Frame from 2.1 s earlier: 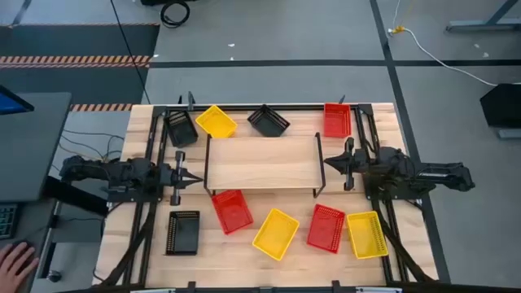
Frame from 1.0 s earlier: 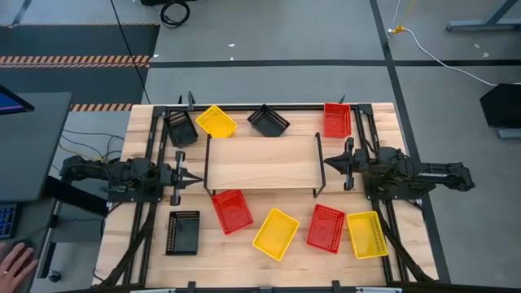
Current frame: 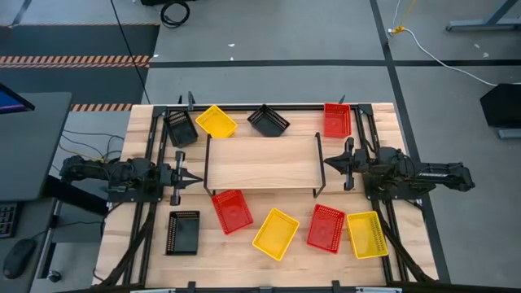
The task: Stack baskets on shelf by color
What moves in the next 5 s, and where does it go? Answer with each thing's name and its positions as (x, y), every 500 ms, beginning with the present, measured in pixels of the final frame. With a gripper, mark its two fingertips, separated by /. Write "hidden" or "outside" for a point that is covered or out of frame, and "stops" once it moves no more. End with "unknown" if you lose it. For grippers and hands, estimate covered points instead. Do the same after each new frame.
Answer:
robot's left gripper: (204, 180)/(204, 181) (204, 180)/(204, 180) (193, 154)/(193, 154) (196, 155)/(196, 155) (224, 148)/(224, 148) (237, 140)/(237, 140) (238, 134)/(238, 134) (233, 131)/(234, 133) (227, 126)/(232, 136) (224, 133)/(229, 144) (225, 132)/(229, 144)
robot's right gripper: (324, 160)/(324, 160) (324, 160)/(324, 159) (324, 160)/(324, 159) (324, 160)/(324, 160) (324, 160)/(324, 159) (327, 153)/(327, 152) (335, 121)/(335, 120) (292, 118)/(292, 117) (266, 100)/(266, 100) (247, 144)/(247, 144) (243, 142)/(242, 141)

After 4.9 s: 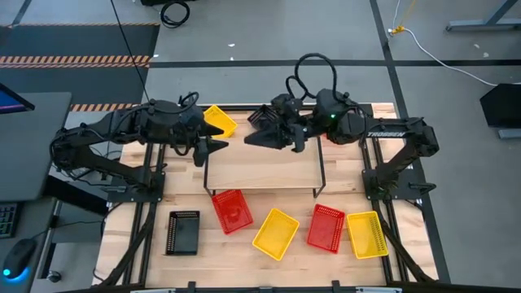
red plastic basket: (326, 228) (326, 228) (326, 228) (326, 228) (326, 228) (326, 228) (326, 228) (326, 227) (326, 230) (320, 230) (307, 206)
robot's left gripper: (225, 132)/(229, 144) (226, 138)/(229, 149) (226, 137)/(229, 148) (226, 135)/(230, 146) (226, 135)/(230, 146) (225, 138)/(229, 148) (225, 138)/(229, 148) (227, 140)/(234, 149) stops
robot's right gripper: (244, 141)/(243, 140) (263, 161)/(263, 158) (312, 206)/(313, 197) (327, 245)/(329, 235) (318, 270)/(322, 257) (319, 259)/(324, 248) (323, 256)/(327, 246) (322, 252)/(326, 242) (319, 261)/(322, 253) (319, 257)/(319, 257) (310, 236)/(310, 236)

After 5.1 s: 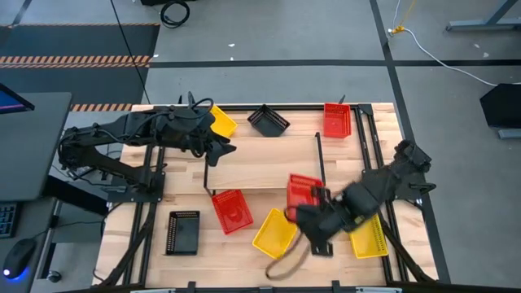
red plastic basket: (304, 199) (289, 155) (295, 163) (295, 160) (296, 160) (298, 160) stops
robot's left gripper: (231, 141)/(237, 148) (232, 148)/(237, 156) (231, 151)/(236, 160) (231, 151)/(236, 159) (231, 151)/(236, 159) (231, 153)/(235, 161) (231, 160)/(233, 169) (187, 199)/(186, 211) (172, 234)/(169, 251) (186, 256)/(184, 274) (196, 254)/(195, 269)
robot's right gripper: (306, 225)/(306, 225) (293, 180)/(293, 180) (300, 185)/(300, 185) (301, 182)/(301, 178) (305, 186)/(305, 182) (304, 183)/(305, 181) (306, 182)/(308, 176) (312, 181)/(313, 175) (312, 179)/(313, 172) (314, 181)/(314, 174) (319, 184)/(320, 177)

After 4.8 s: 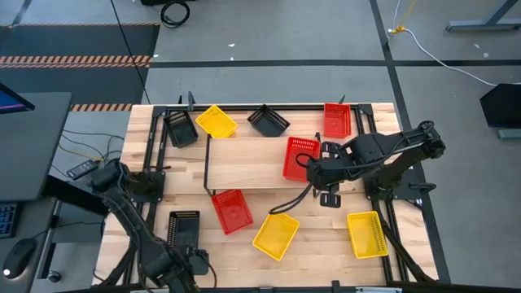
black plastic basket: (183, 233) (183, 233) (183, 233) (183, 233) (186, 236) (195, 213) (217, 178) (231, 161) stops
robot's left gripper: (193, 261)/(191, 276) (192, 244)/(192, 256) (185, 253)/(183, 265) (182, 251)/(180, 262) (181, 256)/(181, 258) (184, 242)/(184, 243) (213, 192)/(213, 192) (227, 180)/(227, 181) (225, 179)/(225, 180) (223, 177)/(223, 185) (223, 180)/(223, 188)
robot's right gripper: (317, 184)/(318, 177) (321, 185)/(321, 177) (322, 185)/(323, 177) (321, 183)/(322, 176) (320, 181)/(321, 174) (319, 174)/(321, 167) stops

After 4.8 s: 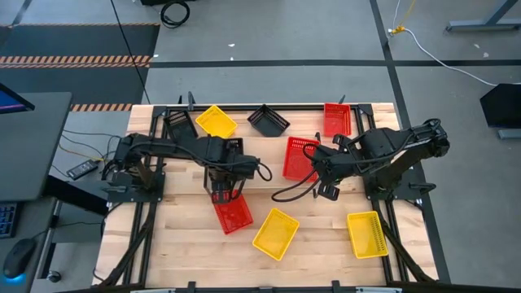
yellow plastic basket: (276, 234) (276, 234) (276, 234) (276, 234) (276, 234) (276, 234) (275, 235) (276, 230) (281, 198) (278, 161) (266, 155)
robot's left gripper: (223, 178)/(223, 186) (224, 180)/(224, 188) (246, 178)/(246, 186) (272, 221)/(270, 231) (270, 249)/(266, 257) (268, 249)/(264, 255) (263, 250)/(261, 254) (269, 250)/(269, 251) (279, 218)/(279, 218) (274, 184)/(274, 185) (265, 176)/(265, 176)
robot's right gripper: (319, 174)/(321, 167) (319, 174)/(321, 167) (319, 175)/(321, 168) (329, 180)/(331, 174) (343, 175)/(345, 169) (342, 175)/(344, 170) (341, 176)/(344, 171) (344, 179)/(345, 173) stops

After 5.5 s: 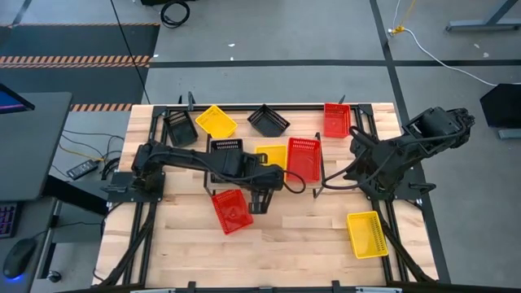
yellow plastic basket: (270, 166) (265, 160) stops
robot's left gripper: (269, 188)/(269, 188) (261, 181)/(261, 181) (263, 177)/(263, 181) (269, 178)/(269, 182) (268, 177)/(269, 182) (253, 214)/(254, 220) (238, 196)/(240, 202) (232, 136)/(235, 141) (235, 95)/(236, 98) (231, 92)/(232, 94) (230, 93)/(231, 95)
robot's right gripper: (344, 178)/(345, 172) (343, 178)/(345, 172) (343, 178)/(345, 172) (343, 178)/(345, 172) (343, 178)/(345, 172) (326, 192)/(326, 185) (322, 178)/(322, 171) (330, 132)/(332, 126) (330, 109)/(334, 105) (309, 112)/(312, 108) (312, 100)/(315, 97)

